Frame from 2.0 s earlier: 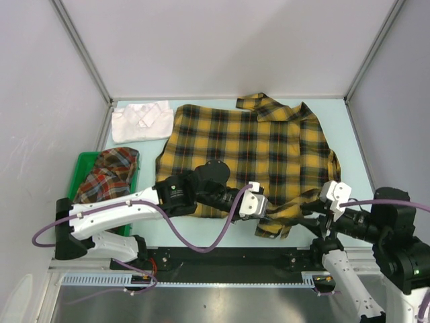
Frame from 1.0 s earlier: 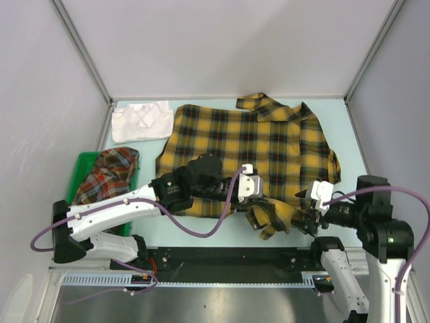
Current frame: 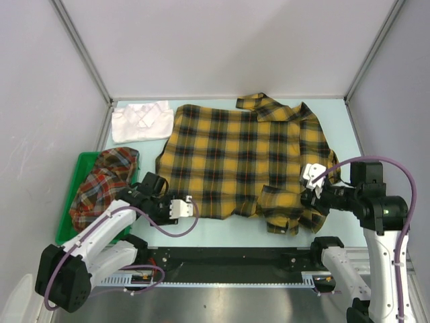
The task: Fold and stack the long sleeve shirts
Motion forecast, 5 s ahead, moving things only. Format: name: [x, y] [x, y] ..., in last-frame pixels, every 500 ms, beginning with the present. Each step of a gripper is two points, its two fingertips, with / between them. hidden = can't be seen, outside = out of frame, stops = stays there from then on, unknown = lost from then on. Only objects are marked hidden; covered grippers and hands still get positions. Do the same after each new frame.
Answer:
yellow and black plaid shirt: [251, 163] [251, 162] [251, 161] [250, 153] [247, 149] stops
robot's left gripper: [167, 209]/[166, 222] [165, 215]/[165, 215] [163, 207]/[163, 207] [167, 174]/[167, 174] [171, 161]/[171, 161] [171, 163]/[171, 163] [171, 162]/[171, 162] [169, 156]/[171, 161] [176, 154]/[182, 164] [163, 182]/[166, 196] [159, 183]/[160, 192]
robot's right gripper: [296, 197]/[296, 197] [297, 194]/[297, 194] [301, 180]/[301, 180] [301, 143]/[301, 143] [293, 114]/[293, 114] [285, 115]/[285, 115] [276, 114]/[276, 114] [276, 126]/[278, 108] [327, 159]/[332, 158] [321, 187]/[327, 187] [321, 191]/[327, 191]

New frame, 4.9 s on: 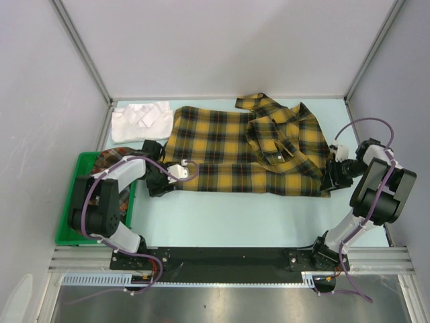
robot's left gripper: [159, 182]/[161, 195] [159, 188]/[159, 188] [163, 191]/[164, 206] [178, 145]/[188, 164] [178, 140]/[190, 159] [181, 142]/[193, 160] [210, 116]/[223, 133] [241, 116]/[253, 136] [242, 121]/[244, 123] [220, 140]/[220, 140] [194, 171]/[194, 171]
robot's right gripper: [321, 189]/[328, 189] [329, 194]/[329, 194] [334, 190]/[343, 188] [298, 152]/[305, 149] [288, 156]/[295, 155] [290, 151]/[290, 151] [263, 133]/[263, 133] [252, 118]/[252, 118] [250, 116]/[250, 116] [283, 127]/[291, 131] [302, 161]/[312, 160]

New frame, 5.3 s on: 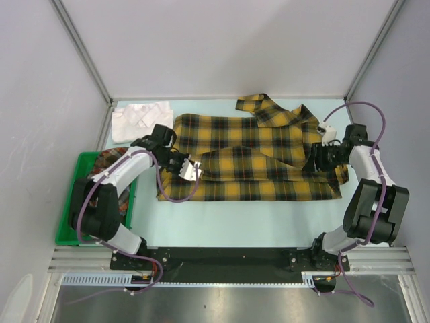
yellow and black plaid shirt: [251, 154] [251, 154] [251, 154] [251, 154] [250, 155] [250, 155] [250, 157] [251, 167] stops
robot's left gripper: [190, 168]/[190, 168] [173, 160]/[173, 169] [166, 192]/[166, 200] [165, 197]/[165, 204] [165, 198]/[165, 198] [164, 202]/[164, 202] [163, 203]/[163, 203] [162, 214]/[162, 214] [170, 170]/[173, 188] [182, 108]/[196, 121] [186, 122]/[193, 130]
robot's right gripper: [303, 170]/[310, 168] [309, 182]/[317, 181] [328, 186]/[337, 188] [324, 192]/[332, 195] [327, 192]/[330, 193] [336, 189]/[344, 192] [337, 189]/[340, 191] [344, 201]/[344, 201] [350, 169]/[367, 169] [283, 121]/[293, 112] [284, 128]/[292, 120]

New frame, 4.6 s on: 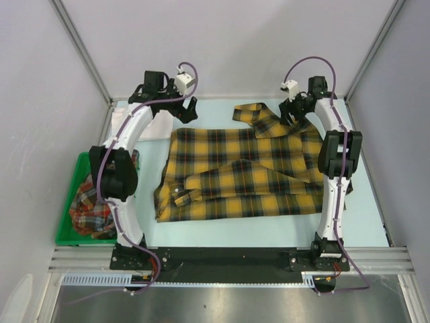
yellow and black plaid shirt: [252, 170] [252, 170] [252, 169] [253, 168] [254, 170] [254, 173] [254, 179] [252, 183] stops
robot's left gripper: [184, 105]/[197, 117] [185, 126]/[192, 133] [183, 128]/[183, 128] [183, 127]/[183, 127] [179, 131]/[179, 131] [176, 140]/[176, 140] [174, 151]/[174, 151] [176, 172]/[176, 172] [172, 165]/[174, 171] [174, 143]/[178, 148] [170, 163]/[170, 163]
robot's right gripper: [281, 123]/[291, 114] [285, 128]/[291, 122] [288, 120]/[288, 120] [293, 104]/[293, 104] [309, 100]/[309, 100] [317, 109]/[317, 109] [319, 128]/[319, 128] [319, 146]/[319, 146] [319, 156]/[319, 156] [318, 159]/[318, 159] [313, 157]/[313, 157]

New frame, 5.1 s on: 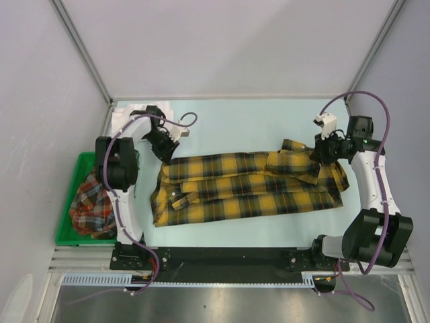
robot's left gripper: [168, 162]/[169, 164] [164, 131]/[170, 139] [164, 127]/[172, 137] [156, 100]/[173, 115] [163, 102]/[179, 117] [224, 125]/[227, 148] [243, 150]/[242, 173] [247, 172]/[247, 172] [247, 210]/[247, 210] [251, 229]/[251, 229] [258, 205]/[258, 205]
robot's right gripper: [311, 157]/[311, 157] [280, 189]/[286, 179] [294, 157]/[305, 152] [297, 154]/[308, 155] [299, 150]/[299, 150] [268, 151]/[268, 151] [255, 176]/[255, 176] [256, 170]/[256, 170] [295, 173]/[311, 157] [283, 176]/[293, 171] [273, 183]/[275, 183]

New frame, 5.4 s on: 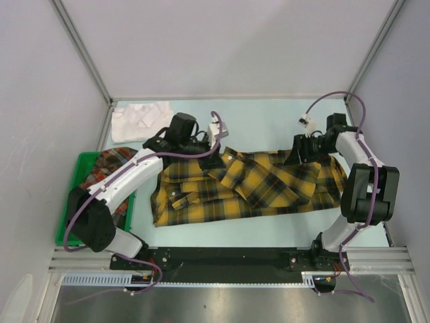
yellow and black plaid shirt: [248, 186] [248, 186] [248, 186] [248, 186] [248, 186] [248, 186] [248, 186] [248, 186] [245, 186] [239, 179] [233, 171]
robot's left gripper: [226, 165]/[226, 165] [193, 175]/[193, 175] [193, 172]/[198, 175] [198, 175]/[202, 176] [204, 173]/[204, 173] [186, 164]/[186, 164] [178, 175]/[184, 177] [177, 153]/[186, 164] [187, 152]/[193, 163] [182, 162]/[186, 168] [179, 192]/[181, 194]
robot's right gripper: [284, 164]/[292, 163] [289, 172]/[297, 170] [291, 170]/[300, 168] [291, 174]/[300, 173] [291, 177]/[301, 175] [296, 171]/[306, 170] [310, 164]/[322, 162] [334, 188]/[345, 194] [324, 191]/[332, 195] [313, 161]/[313, 161] [288, 117]/[297, 115]

